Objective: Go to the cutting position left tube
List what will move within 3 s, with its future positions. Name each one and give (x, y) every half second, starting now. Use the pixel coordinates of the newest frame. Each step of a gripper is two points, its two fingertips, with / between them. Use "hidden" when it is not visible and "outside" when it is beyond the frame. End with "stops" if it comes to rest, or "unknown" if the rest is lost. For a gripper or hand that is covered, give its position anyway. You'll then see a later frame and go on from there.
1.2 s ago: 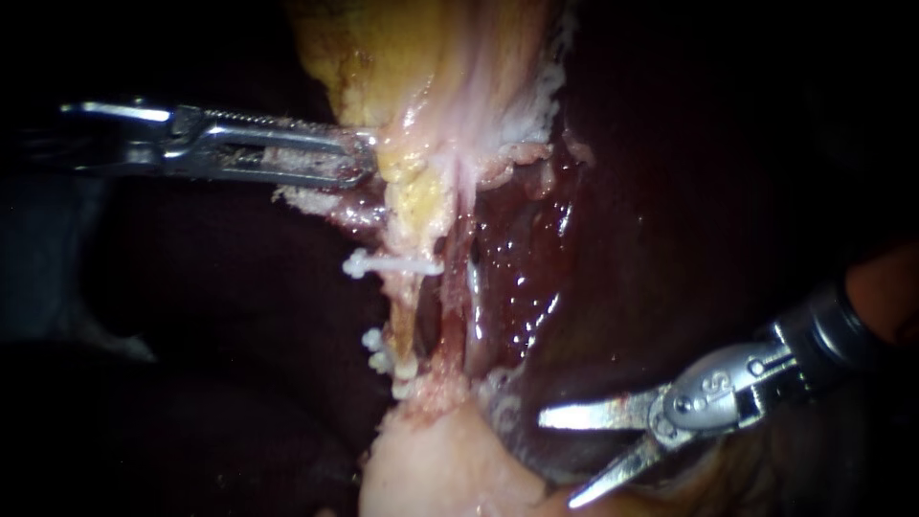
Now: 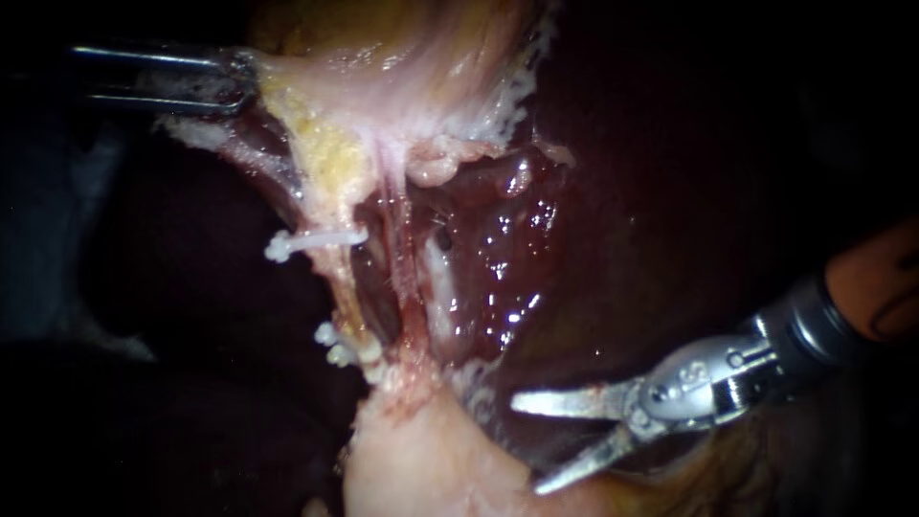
pale duct with white clips: (337, 269) (340, 271) (342, 274) (342, 274) (343, 277) (341, 281) (331, 292)
left gripper: (257, 63)/(250, 90) (261, 66)/(254, 95) (264, 69)/(257, 98) (266, 69)/(258, 98) (268, 70)/(261, 99) stops
right gripper: (511, 402)/(536, 491) (406, 350)/(411, 434) (365, 277)/(359, 352) (363, 261)/(362, 332) (316, 280)/(320, 352) (279, 280)/(280, 351) (249, 287)/(244, 361)

